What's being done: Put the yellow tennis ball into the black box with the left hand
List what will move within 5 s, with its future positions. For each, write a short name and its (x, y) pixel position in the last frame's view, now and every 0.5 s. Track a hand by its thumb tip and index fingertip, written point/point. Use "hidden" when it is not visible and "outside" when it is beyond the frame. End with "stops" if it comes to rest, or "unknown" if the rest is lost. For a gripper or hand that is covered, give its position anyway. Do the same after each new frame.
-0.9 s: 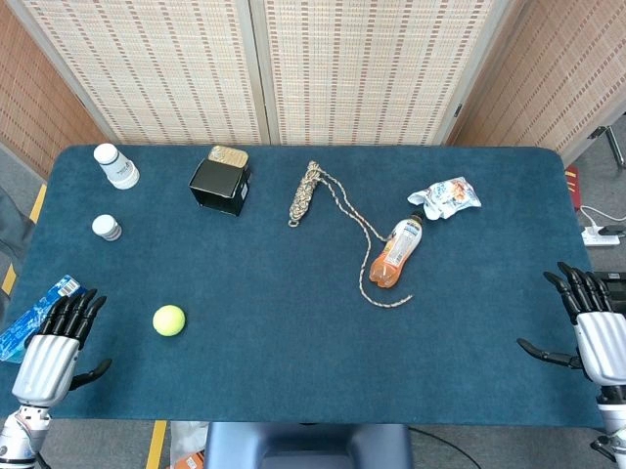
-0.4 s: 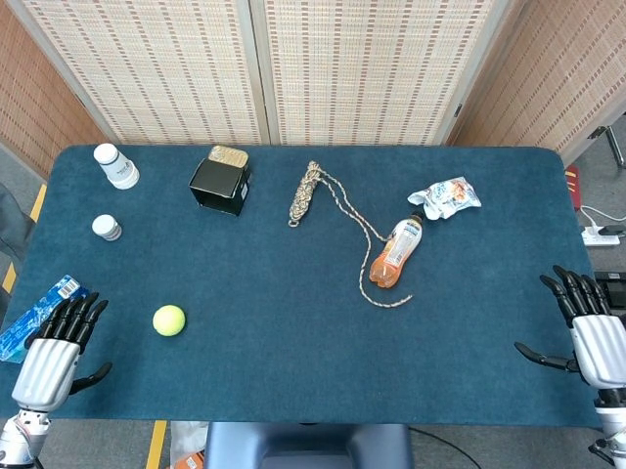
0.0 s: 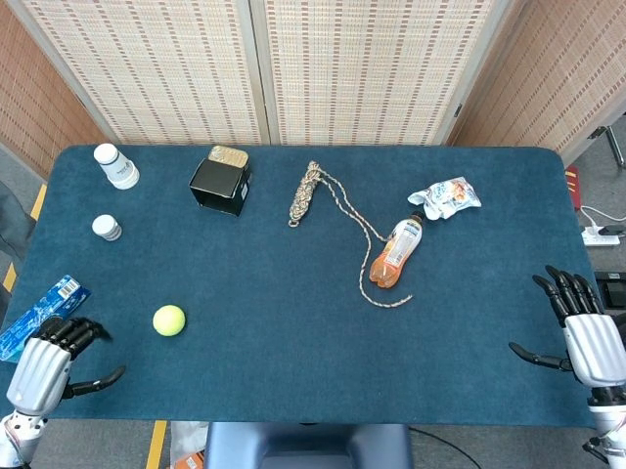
yellow tennis ball: (169, 320) (169, 320) (169, 320) (169, 320) (169, 320) (169, 320) (170, 317) (178, 292) (186, 276) (198, 262) (206, 248)
left robot hand: (124, 367)/(111, 338) (115, 358)/(108, 360) (125, 365)/(128, 361) (164, 368)/(167, 362) (173, 361)/(174, 355) (165, 355)/(166, 349) (173, 347)/(173, 341) (180, 325)/(179, 320) (195, 298)/(193, 292) (207, 285)/(204, 279) (212, 269)/(210, 262)
right robot hand: (509, 344)/(533, 277) (510, 343)/(535, 276) (510, 344)/(534, 277) (510, 346)/(534, 279) (510, 346)/(535, 278) (507, 349)/(530, 280) (507, 350)/(529, 280) (506, 350)/(527, 281) (503, 349)/(523, 279) stops

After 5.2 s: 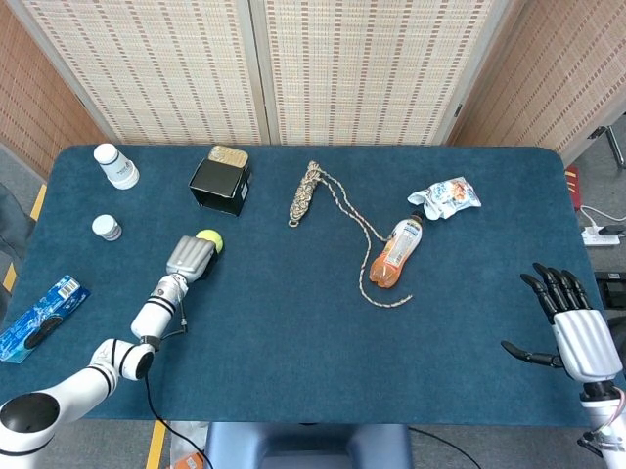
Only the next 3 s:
yellow tennis ball: (208, 243) (212, 239) (220, 203) (220, 196) stops
left robot hand: (213, 261)/(211, 255) (221, 252)/(219, 246) (241, 266)/(233, 249) (241, 246)/(232, 207) (234, 248)/(226, 209) (218, 245)/(209, 204) (146, 289)/(140, 248)
right robot hand: (501, 342)/(520, 275) (500, 341)/(518, 274) (499, 340)/(518, 273) (497, 341)/(515, 275) (497, 343)/(514, 277) (497, 348)/(513, 282) (493, 362)/(504, 295)

